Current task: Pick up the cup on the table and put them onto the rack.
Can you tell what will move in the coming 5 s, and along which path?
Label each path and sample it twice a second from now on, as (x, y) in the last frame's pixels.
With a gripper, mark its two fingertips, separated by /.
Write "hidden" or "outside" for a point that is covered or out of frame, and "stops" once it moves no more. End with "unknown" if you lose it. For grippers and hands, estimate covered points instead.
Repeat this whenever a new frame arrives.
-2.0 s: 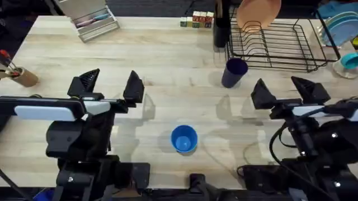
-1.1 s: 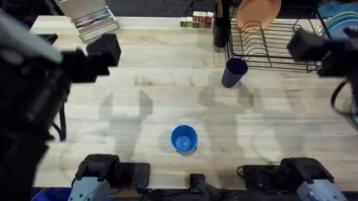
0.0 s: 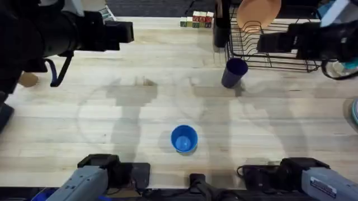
dark purple cup: (234, 73) (234, 73) (234, 73) (238, 73) (251, 44) (248, 43) (245, 43) (243, 44) (242, 47) stops
robot's right gripper: (260, 42)/(289, 43) (248, 56)/(273, 57) (237, 68)/(259, 70) (247, 69)/(247, 69) (262, 38)/(262, 38) (266, 18)/(266, 18) (255, 33)/(255, 33) (252, 41)/(252, 41) (250, 45)/(250, 45) (248, 46)/(252, 46) (247, 44)/(253, 45)

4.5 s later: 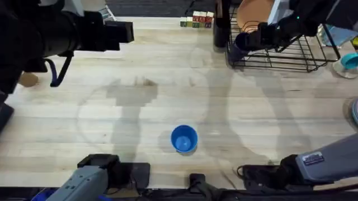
robot's right gripper: (248, 46)/(252, 46) (247, 44)/(253, 45) (249, 39)/(257, 39) (259, 22)/(272, 23) (252, 42)/(282, 36) (213, 74)/(234, 54) (193, 106)/(209, 81) (186, 125)/(196, 96) (183, 131)/(190, 104) (182, 132)/(189, 106) (185, 125)/(187, 117)

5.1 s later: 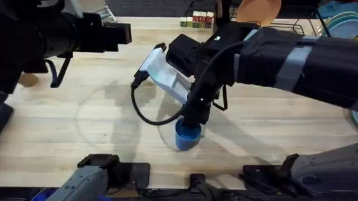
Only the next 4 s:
blue cup: (188, 134) (204, 88) (254, 20) (265, 12) (258, 25) (253, 31) (249, 36) (247, 38) (245, 40)
robot's right gripper: (186, 122)/(186, 121) (206, 78)/(206, 78) (264, 13)/(264, 13) (280, 5)/(280, 5) (270, 19)/(270, 19) (264, 26)/(264, 26) (259, 30)/(259, 30) (257, 30)/(262, 30) (256, 29)/(273, 28)

